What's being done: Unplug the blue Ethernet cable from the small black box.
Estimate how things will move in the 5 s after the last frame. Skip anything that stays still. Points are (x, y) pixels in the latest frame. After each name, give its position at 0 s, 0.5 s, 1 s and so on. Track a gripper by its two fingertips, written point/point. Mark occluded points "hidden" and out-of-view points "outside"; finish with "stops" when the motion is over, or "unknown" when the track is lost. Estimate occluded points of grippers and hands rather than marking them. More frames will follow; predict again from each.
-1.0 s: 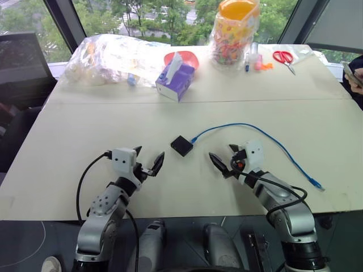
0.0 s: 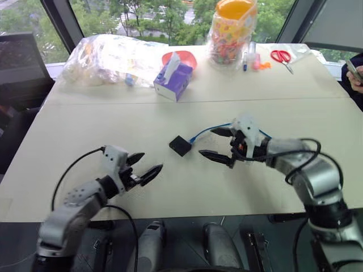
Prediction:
small black box: (180, 146) (179, 146) (174, 146) (171, 146) (166, 126) (168, 122) (164, 124) (161, 124) (157, 124) stops
blue Ethernet cable: (261, 134) (260, 133) (255, 133) (252, 132) (247, 130) (250, 134) (247, 135) (244, 134) (241, 135) (240, 138) (240, 140)
left gripper: (163, 164)/(145, 153) (151, 142)/(134, 129) (159, 155)/(143, 137) (157, 152)/(140, 135) (161, 137)/(143, 123) (167, 134)/(153, 122) (169, 132)/(158, 120) (169, 131)/(162, 122) stops
right gripper: (199, 151)/(210, 130) (201, 146)/(197, 122) (192, 151)/(183, 135) (184, 144)/(180, 139) (178, 128)/(176, 125) (180, 124)/(180, 120) (179, 129)/(178, 120) (178, 134)/(177, 118) (180, 137)/(180, 115) (180, 134)/(180, 121) (169, 141)/(170, 128)

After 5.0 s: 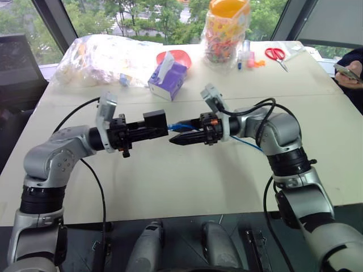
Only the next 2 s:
small black box: (155, 123) (156, 128) (154, 129) (152, 131) (160, 123)
blue Ethernet cable: (240, 140) (240, 141) (239, 142) (243, 140) (268, 130)
left gripper: (166, 132)/(162, 124) (167, 136)/(162, 128) (165, 137)/(160, 129) (161, 139)/(157, 130) (168, 130)/(163, 122)
right gripper: (169, 141)/(170, 128) (169, 135)/(170, 130) (169, 136)/(170, 131) (177, 134)/(178, 130) (216, 114)/(218, 110)

